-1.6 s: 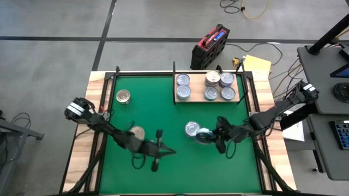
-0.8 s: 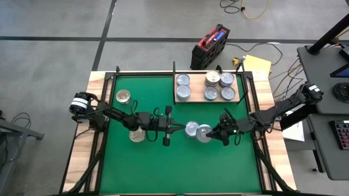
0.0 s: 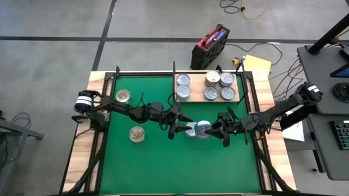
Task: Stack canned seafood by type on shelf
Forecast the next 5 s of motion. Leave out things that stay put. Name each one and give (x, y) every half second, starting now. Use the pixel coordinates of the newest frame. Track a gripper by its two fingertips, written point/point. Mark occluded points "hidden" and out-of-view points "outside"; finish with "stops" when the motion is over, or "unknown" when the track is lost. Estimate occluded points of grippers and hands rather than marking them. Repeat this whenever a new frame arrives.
teal-labeled silver can: (204, 129) (203, 125) (201, 122) (197, 121) (193, 120) (190, 120) (189, 122) (188, 125) (188, 125) (192, 116) (194, 113)
robot's left gripper: (193, 122)/(192, 128) (194, 123)/(193, 129) (198, 117)/(197, 124) (200, 121)/(200, 124) (191, 116)/(190, 118) (189, 119)/(188, 119) (188, 124)/(187, 123) (187, 128)/(186, 127) (187, 126)/(184, 127) (190, 119)/(186, 121) (188, 120)/(182, 122)
robot's right gripper: (205, 131)/(204, 128) (203, 127)/(203, 124) (202, 124)/(203, 121) (202, 126)/(203, 120) (207, 128)/(207, 119) (201, 140)/(201, 131) (193, 132)/(192, 129) (191, 129)/(190, 127) (192, 129)/(191, 127) (199, 118)/(199, 114) (198, 115)/(199, 112)

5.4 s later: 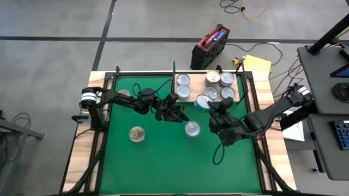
teal-labeled silver can: (203, 103) (220, 100) (225, 99) (228, 97) (228, 96) (228, 97) (227, 99) (225, 101) (222, 102) (220, 107) (218, 112)
robot's left gripper: (188, 120)/(182, 122) (187, 117)/(182, 122) (169, 101)/(168, 109) (161, 98)/(161, 107) stops
robot's right gripper: (207, 107)/(208, 103) (222, 104)/(223, 99) (227, 103)/(228, 99) (230, 102)/(231, 98) (232, 99)/(232, 95) (231, 99)/(232, 95) (231, 101)/(232, 93) (231, 104)/(234, 96) (231, 101)/(234, 94) (230, 102)/(234, 95) (216, 115)/(219, 109)

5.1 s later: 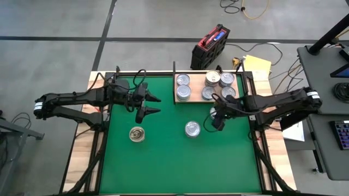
teal-labeled silver can: (218, 113) (217, 113) (217, 114) (217, 119) (218, 130) (217, 141) (210, 146) (204, 150) stops
robot's left gripper: (161, 102)/(160, 110) (162, 107)/(161, 115) (163, 108)/(162, 116) (168, 114)/(166, 123) (174, 126)/(172, 132) (182, 140)/(182, 140) (189, 147)/(189, 147) (198, 157)/(198, 157) (200, 154)/(200, 154) stops
robot's right gripper: (213, 116)/(216, 111) (218, 115)/(218, 115) (218, 117)/(218, 117) (218, 123)/(218, 123) (219, 142)/(219, 142) (226, 138)/(226, 138) (221, 142)/(221, 142) (207, 148)/(207, 148) (221, 147)/(221, 147) (216, 149)/(216, 149) (211, 151)/(216, 146)

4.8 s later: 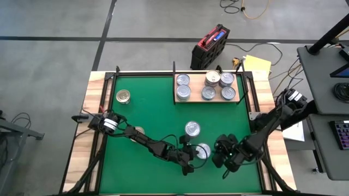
teal-labeled silver can: (203, 151) (202, 152) (202, 154) (202, 154) (201, 155) (202, 154) (204, 153) (211, 139) (222, 105) (227, 94) (228, 93)
robot's left gripper: (198, 153)/(198, 153) (198, 154)/(198, 154) (197, 156)/(197, 156) (197, 157)/(197, 157) (196, 157)/(196, 157) (195, 157)/(195, 157) (195, 159)/(195, 159) (193, 152)/(193, 152) (188, 137)/(188, 137) (173, 114)/(173, 114) (163, 104)/(163, 104)
robot's right gripper: (213, 151)/(215, 149) (208, 153)/(213, 147) (207, 154)/(212, 148) (206, 155)/(211, 149) (204, 158)/(209, 153) (201, 158)/(206, 153) (202, 155)/(204, 153) (213, 138)/(215, 136) (223, 106)/(226, 104) (227, 90)/(231, 88) (227, 91)/(230, 90)

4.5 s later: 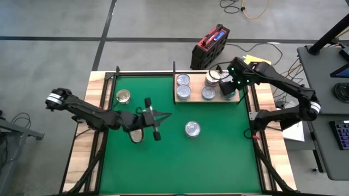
teal-labeled silver can: (227, 94) (228, 93) (228, 92) (228, 92) (228, 92) (227, 92) (228, 92) (228, 92) (224, 94) (207, 106) (200, 119)
robot's left gripper: (173, 114)/(173, 114) (163, 104)/(163, 104) (161, 100)/(161, 100) (161, 99)/(161, 99) (161, 99)/(161, 99) (161, 99)/(161, 99) (161, 99)/(161, 99) (161, 99)/(161, 99) (162, 102)/(162, 102) (174, 125)/(173, 126) (187, 117)/(186, 125)
robot's right gripper: (227, 90)/(231, 88) (227, 91)/(230, 90) (227, 88)/(230, 87) (227, 90)/(230, 89) (227, 90)/(230, 89) (227, 89)/(231, 88) (227, 89)/(232, 88) (227, 89)/(232, 88) (227, 86)/(231, 85) (209, 104)/(211, 102) (203, 119)/(204, 115)

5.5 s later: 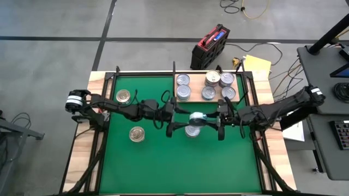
teal-labeled silver can: (197, 119) (194, 119) (192, 120) (189, 114) (188, 112) (189, 111) (191, 109) (196, 104) (204, 101) (214, 99) (225, 96)
robot's left gripper: (190, 114)/(190, 124) (191, 115)/(190, 124) (190, 118)/(190, 123) (188, 112)/(187, 115) (186, 112)/(186, 112) (186, 109)/(186, 109) (188, 111)/(187, 111) (188, 111)/(186, 114) (185, 99)/(183, 105) (185, 97)/(183, 106) (184, 94)/(182, 102)
robot's right gripper: (202, 121)/(202, 116) (197, 121)/(198, 117) (196, 123)/(196, 117) (201, 122)/(202, 112) (200, 130)/(201, 123) (195, 118)/(194, 115) (191, 114)/(191, 112) (193, 112)/(193, 110) (207, 109)/(208, 104) (224, 105)/(226, 101) (225, 103)/(227, 99)

